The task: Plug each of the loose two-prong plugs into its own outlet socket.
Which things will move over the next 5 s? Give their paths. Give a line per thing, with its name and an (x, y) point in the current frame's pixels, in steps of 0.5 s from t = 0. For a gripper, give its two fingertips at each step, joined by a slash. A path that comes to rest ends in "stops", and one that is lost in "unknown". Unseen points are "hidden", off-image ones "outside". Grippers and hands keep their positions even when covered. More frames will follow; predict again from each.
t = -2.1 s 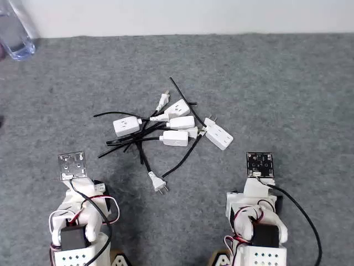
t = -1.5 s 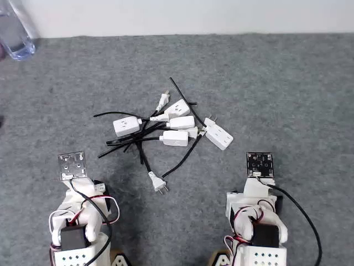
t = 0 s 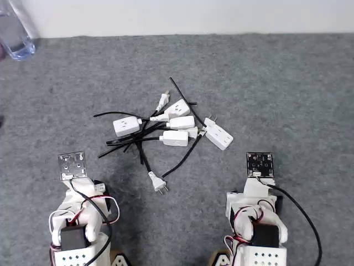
left gripper: (91, 187)/(95, 185) (91, 187)/(95, 185) (91, 187)/(95, 185) (91, 187)/(95, 185) (91, 187)/(95, 185) (91, 187)/(95, 185) (91, 186)/(95, 185) (83, 162)/(86, 161) (60, 142)/(64, 141) (48, 136)/(51, 135) (46, 119)/(63, 117)
right gripper: (235, 192)/(279, 198) (235, 192)/(279, 198) (235, 192)/(279, 198) (235, 192)/(279, 198) (235, 192)/(279, 198) (235, 192)/(279, 198) (233, 189)/(278, 194) (233, 178)/(279, 182) (247, 148)/(296, 157) (259, 134)/(310, 147) (250, 136)/(308, 143)

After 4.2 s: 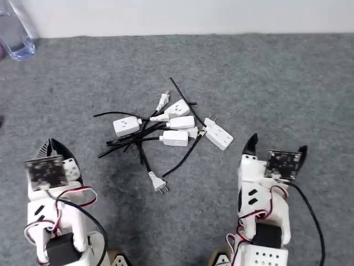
left gripper: (49, 139)/(52, 139) (48, 134)/(51, 133) (45, 109)/(71, 107) (74, 111)/(95, 118) (103, 113)/(118, 130) (115, 115)/(127, 136) (114, 117)/(127, 138) (114, 120)/(127, 140) (116, 120)/(127, 139) (120, 119)/(128, 137) (123, 118)/(129, 134)
right gripper: (256, 133)/(306, 146) (261, 135)/(313, 149) (242, 136)/(304, 139) (235, 141)/(288, 142) (227, 146)/(272, 145) (224, 149)/(265, 147) stops

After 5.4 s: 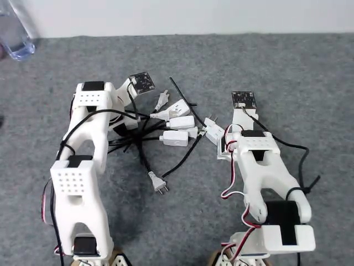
white outlet socket: (126, 124) (126, 122) (122, 126) (118, 130) (108, 143) (103, 137) (63, 140) (39, 158) (30, 171) stops
white two-prong plug: (162, 115) (163, 109) (160, 113) (158, 118) (152, 138) (164, 152) stops
left gripper: (122, 117)/(128, 132) (122, 114)/(127, 130) (118, 118)/(123, 134) (113, 121)/(118, 139) (102, 134)/(107, 152) (97, 128)/(102, 146) (57, 133)/(66, 150) (32, 152)/(44, 166) (22, 167)/(36, 178) stops
right gripper: (224, 149)/(265, 146) (224, 148)/(265, 146) (224, 148)/(265, 146) (224, 147)/(265, 145) (223, 148)/(265, 145) (222, 149)/(264, 146) (221, 149)/(263, 146) (218, 150)/(260, 146) stops

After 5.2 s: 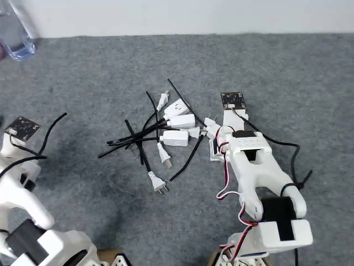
white outlet socket: (29, 171) (31, 170) (36, 167) (36, 175) hidden hidden hidden (36, 175) stops
left gripper: (22, 167)/(36, 178) (22, 171)/(38, 178) (27, 170)/(44, 175) (23, 168)/(44, 173) (60, 126)/(86, 132) (99, 125)/(117, 137) (138, 124)/(147, 142) (169, 124)/(172, 146) (171, 126)/(173, 146) (172, 129)/(174, 146) (172, 125)/(174, 141)
right gripper: (216, 150)/(258, 146) (216, 150)/(258, 146) (216, 150)/(258, 146) (216, 150)/(258, 146) (224, 149)/(265, 147) (241, 145)/(279, 152) (258, 142)/(293, 158) (271, 138)/(304, 162) stops

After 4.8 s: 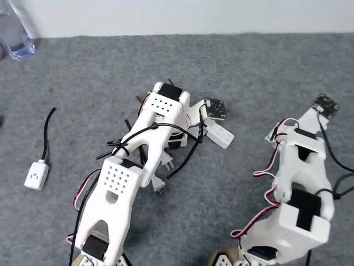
white outlet socket: (174, 139) (171, 125) (141, 112) (73, 117) (24, 142) (13, 159) (20, 167) stops
white two-prong plug: (165, 158) (164, 150) (153, 175) (152, 166) stops
left gripper: (173, 130)/(174, 146) (171, 117)/(173, 134) (139, 104)/(143, 121) (70, 110)/(79, 127) (19, 136)/(30, 150) (9, 143)/(24, 158) (18, 134)/(40, 153) (87, 117)/(105, 137) (160, 104)/(170, 125) (179, 109)/(185, 132) (182, 114)/(188, 136)
right gripper: (271, 137)/(304, 160) (271, 137)/(304, 160) (269, 136)/(303, 159) (267, 136)/(301, 158) (266, 136)/(300, 158) (266, 136)/(299, 158) (265, 135)/(298, 157) (264, 135)/(298, 157) (268, 136)/(301, 158) (283, 138)/(314, 163) (284, 138)/(315, 163)

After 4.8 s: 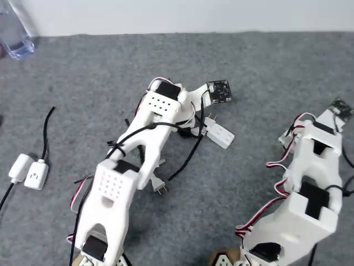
white outlet socket: hidden hidden (181, 120) (182, 116) (179, 131) (175, 150) (172, 163) (172, 163) (154, 161) (110, 155) (66, 149)
white outlet socket: (220, 136) (220, 136) (220, 135) (219, 131) (222, 129) (225, 129) stops
white two-prong plug: (192, 132) (192, 132) (191, 129) (192, 121) (191, 135) (189, 155) (188, 169) (187, 173) stops
white two-prong plug: (208, 125) (208, 125) (208, 120) (208, 115) (213, 122) (218, 131) (221, 136) stops
left gripper: (181, 114)/(186, 136) (184, 116)/(191, 137) (179, 114)/(185, 130) (181, 109)/(188, 125) (178, 124)/(185, 140) (174, 144)/(181, 159) (171, 153)/(178, 169) (170, 152)/(177, 168) (152, 153)/(159, 169) (107, 147)/(115, 163) (62, 141)/(71, 158)

